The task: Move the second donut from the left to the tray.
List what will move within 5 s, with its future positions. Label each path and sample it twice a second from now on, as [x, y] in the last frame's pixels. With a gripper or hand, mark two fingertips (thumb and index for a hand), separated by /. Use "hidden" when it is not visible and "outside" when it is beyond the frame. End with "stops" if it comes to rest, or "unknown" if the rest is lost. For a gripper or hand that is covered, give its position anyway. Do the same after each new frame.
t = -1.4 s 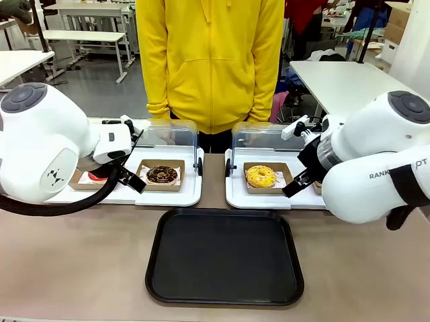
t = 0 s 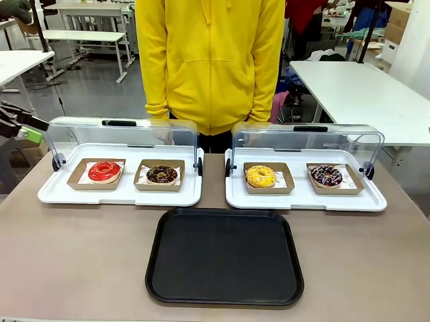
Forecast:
human hand on the left: [170, 140]/[167, 146] [170, 140]/[167, 146] [171, 140]/[167, 146] [170, 140]/[167, 146] [170, 140]/[167, 146] [170, 139]/[167, 146] [170, 139]/[167, 146] [169, 109]/[168, 127] [165, 100]/[165, 122] stops
human hand on the right: [249, 141]/[253, 147] [250, 141]/[253, 147] [250, 141]/[253, 147] [250, 141]/[253, 147] [249, 141]/[253, 147] [249, 141]/[253, 147] [249, 141]/[252, 147] [247, 141]/[250, 147] [241, 141]/[244, 148] [235, 142]/[238, 150] [238, 142]/[241, 149]
robot's left gripper: [42, 140]/[49, 128] [26, 134]/[37, 122] stops

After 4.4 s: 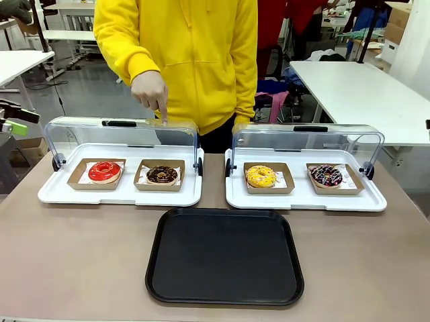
human hand on the right: [235, 142]/[238, 150] [234, 142]/[237, 150] [252, 141]/[255, 148] [253, 140]/[256, 147] stops
robot's left gripper: [27, 132]/[38, 119] [27, 132]/[38, 119] [27, 132]/[39, 119] [42, 134]/[62, 115] [94, 176]/[112, 149] [132, 201]/[142, 173] [137, 201]/[146, 174] [129, 188]/[136, 162] [139, 193]/[146, 170] [135, 195]/[143, 173] [138, 196]/[145, 177]

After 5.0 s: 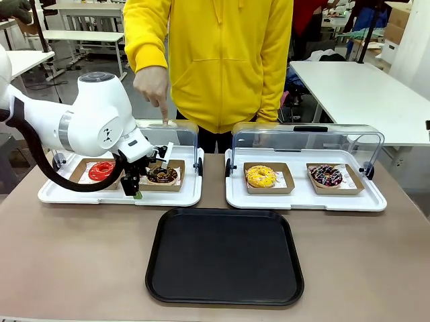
chocolate donut in paper box: [161, 175] [162, 175] [161, 175] [161, 176] [161, 172] [162, 160] [158, 169] [180, 195] [204, 217] [224, 246] [225, 248]
human hand on the left: [166, 100]/[166, 123] [166, 100]/[166, 123] [166, 100]/[166, 123] [168, 100]/[168, 121] [176, 105]/[176, 117] [178, 131]/[175, 139] [179, 136]/[175, 144] stops
robot's left gripper: [138, 196]/[145, 177] [139, 194]/[142, 184] [140, 191]/[141, 189] [141, 189]/[141, 189] [142, 188]/[142, 188] [143, 173]/[143, 172] [134, 185]/[134, 184] [155, 213]/[155, 212] [182, 240]/[182, 239] [199, 267]/[199, 267] [201, 270]/[201, 269]

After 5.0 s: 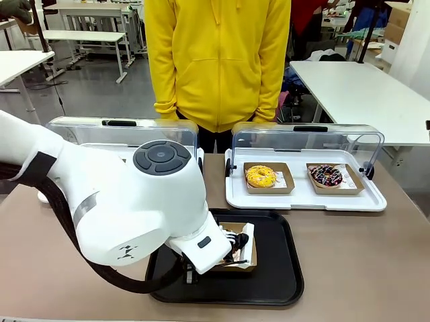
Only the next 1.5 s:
robot's left gripper: [201, 270]/[201, 269] [197, 283]/[200, 266] [195, 285]/[200, 259] [190, 279]/[197, 241]

